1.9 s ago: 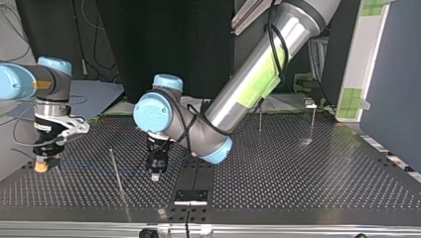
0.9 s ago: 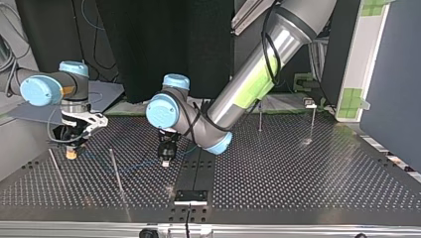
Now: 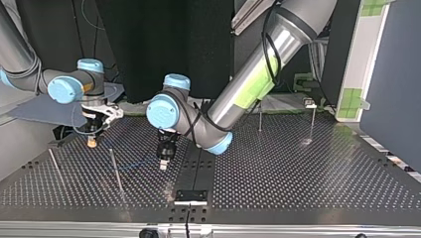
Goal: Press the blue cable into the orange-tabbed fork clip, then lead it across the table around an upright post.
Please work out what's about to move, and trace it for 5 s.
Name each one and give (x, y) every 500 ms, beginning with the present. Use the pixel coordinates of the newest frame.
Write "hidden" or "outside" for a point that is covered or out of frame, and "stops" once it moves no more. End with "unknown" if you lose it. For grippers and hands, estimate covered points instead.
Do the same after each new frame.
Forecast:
robot's left gripper: (165, 165) (163, 164) (163, 164) (165, 164) (166, 164) (166, 163) (167, 163) (167, 163) (168, 163) (170, 160) (171, 153)
robot's right gripper: (95, 141) (101, 136) (103, 134) (108, 126) (110, 120) (106, 115) (109, 106) (104, 102) (101, 103) (106, 100) (108, 99)

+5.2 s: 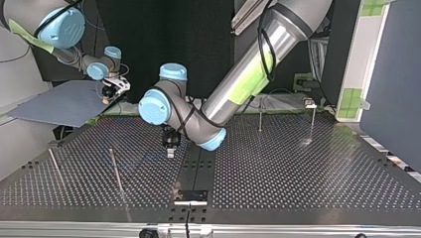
robot's left gripper: (172, 151) (175, 148) (176, 141) (171, 141) (148, 135) (118, 136) (129, 136) (135, 140) (144, 143) (144, 144) (147, 139)

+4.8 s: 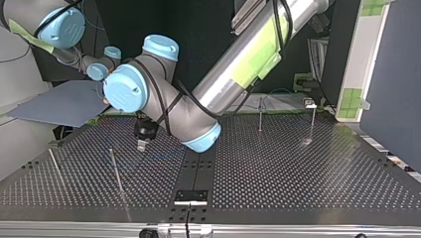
robot's left gripper: (145, 143) (150, 138) (149, 142) (153, 143) (160, 140) (169, 129) (177, 117) (185, 106) (201, 99) (221, 97) (232, 83)

